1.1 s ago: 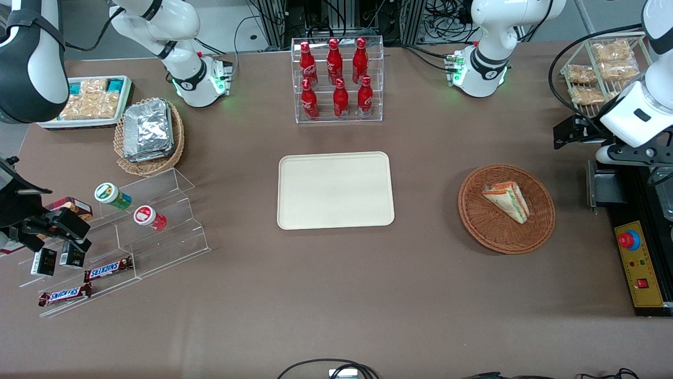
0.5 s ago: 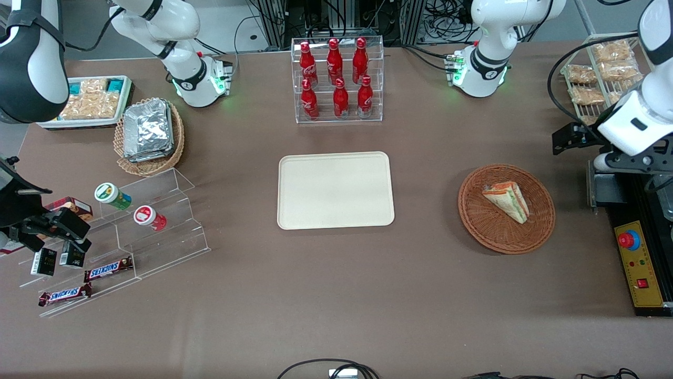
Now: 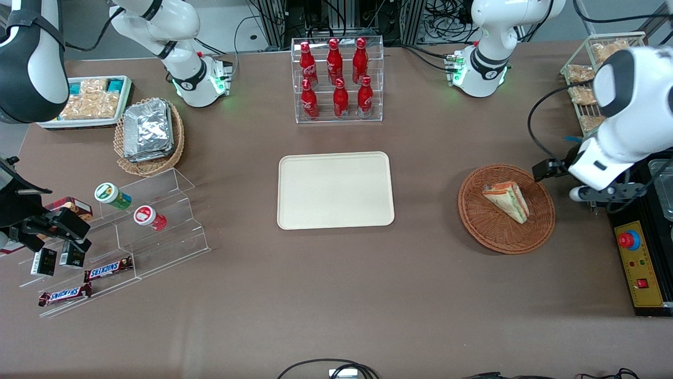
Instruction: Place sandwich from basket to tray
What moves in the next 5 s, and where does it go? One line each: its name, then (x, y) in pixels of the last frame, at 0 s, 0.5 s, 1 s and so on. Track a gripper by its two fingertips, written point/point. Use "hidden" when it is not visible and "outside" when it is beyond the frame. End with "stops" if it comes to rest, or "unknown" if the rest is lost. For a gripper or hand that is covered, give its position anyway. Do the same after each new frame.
wrapped triangular sandwich: (508, 200) (508, 200) (508, 200) (508, 200) (508, 200) (508, 200) (504, 199) (499, 198) (489, 196) (447, 189) (404, 184)
gripper: (537, 179)/(573, 176) (524, 190)/(553, 178) (515, 197)/(538, 182) (507, 204)/(527, 187) (500, 207)/(518, 190) (503, 203)/(511, 196) (507, 197)/(512, 194) (521, 183)/(526, 182) (487, 181)/(493, 182) (449, 172)/(454, 173) (401, 166)/(406, 167)

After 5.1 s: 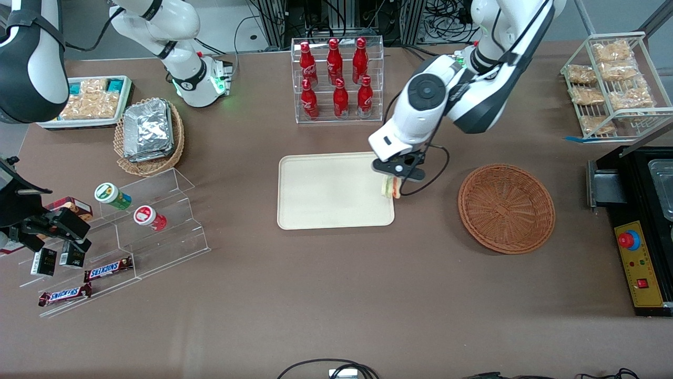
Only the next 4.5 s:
wrapped triangular sandwich: (391, 183) (379, 183) (368, 182) stops
gripper: (391, 165)/(396, 166) (372, 174)/(377, 175) (365, 175)/(369, 176) (364, 175)/(369, 176) (355, 174)/(377, 177) (360, 195)/(388, 195) (413, 223)/(444, 215) (486, 214)/(522, 205) (536, 188)/(578, 185) (567, 159)/(612, 159)

